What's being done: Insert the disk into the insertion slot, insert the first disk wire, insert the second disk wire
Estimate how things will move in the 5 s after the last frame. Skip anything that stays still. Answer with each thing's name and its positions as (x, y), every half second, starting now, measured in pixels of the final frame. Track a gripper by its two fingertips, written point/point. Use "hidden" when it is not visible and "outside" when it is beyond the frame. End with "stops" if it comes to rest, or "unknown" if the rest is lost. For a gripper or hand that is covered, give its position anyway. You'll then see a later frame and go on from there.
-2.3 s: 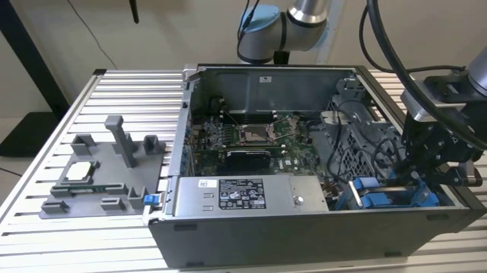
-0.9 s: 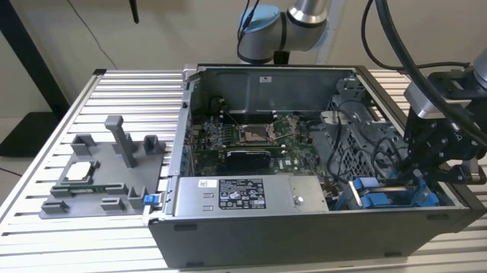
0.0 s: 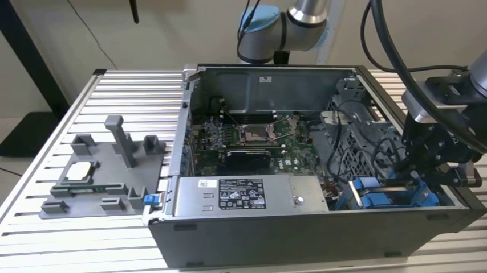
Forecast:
gripper: (403, 173)/(403, 173) (402, 174)/(402, 174) (401, 177)/(401, 177) (395, 157)/(414, 195) (398, 146)/(423, 194) (404, 136)/(432, 185) (408, 130)/(437, 179) (408, 130)/(438, 179) (408, 130)/(438, 179) (411, 130)/(441, 179) (417, 130)/(448, 178)

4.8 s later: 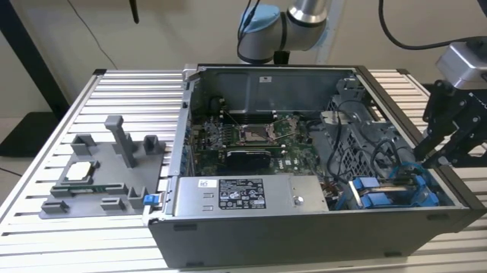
gripper: (415, 130)/(445, 179) (421, 129)/(452, 178) (425, 129)/(457, 178) (424, 128)/(456, 177) (420, 125)/(451, 171) (417, 123)/(447, 169) (416, 126)/(445, 172) (414, 127)/(443, 173) stops

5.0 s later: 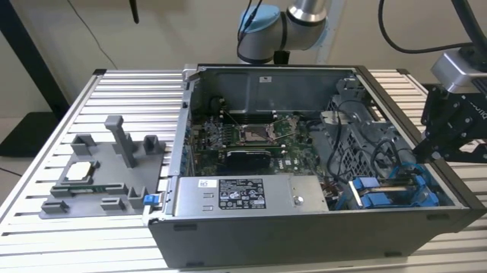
black power cable: (396, 153) (396, 152) (395, 151) (395, 150) (394, 149) (392, 147) (390, 144) (388, 142) (387, 141) (385, 139) (384, 138)
gripper: (413, 129)/(441, 175) (420, 155)/(420, 155) (420, 155)/(420, 155) (420, 154)/(420, 154) (420, 152)/(420, 152) (420, 148)/(420, 148) (419, 144)/(419, 144) (418, 139)/(418, 139) (418, 135)/(418, 135) (416, 132)/(416, 132) (413, 132)/(413, 132)

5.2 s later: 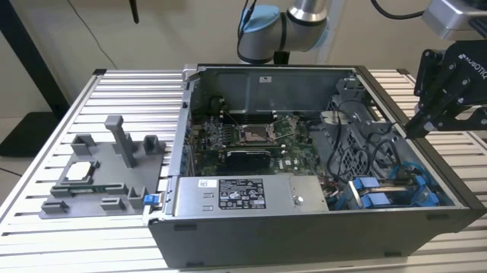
black power cable: (384, 137) (382, 138) (380, 138) (378, 138) (376, 140) (374, 142) (374, 145) (374, 147) (375, 150) (376, 152) (377, 155)
gripper: (413, 132)/(413, 132) (412, 132)/(412, 132) (412, 132)/(412, 132) (407, 132)/(407, 132) (399, 136)/(399, 136) (396, 141)/(396, 141) (395, 145)/(395, 145) (398, 151)/(398, 151) (399, 156)/(399, 156) (401, 161)/(401, 161) (400, 165)/(400, 165)

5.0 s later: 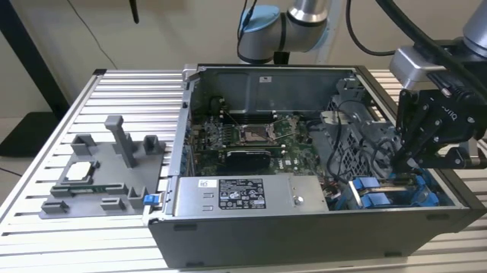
gripper: (400, 165)/(400, 165) (398, 168)/(398, 168) (396, 169)/(396, 169) stops

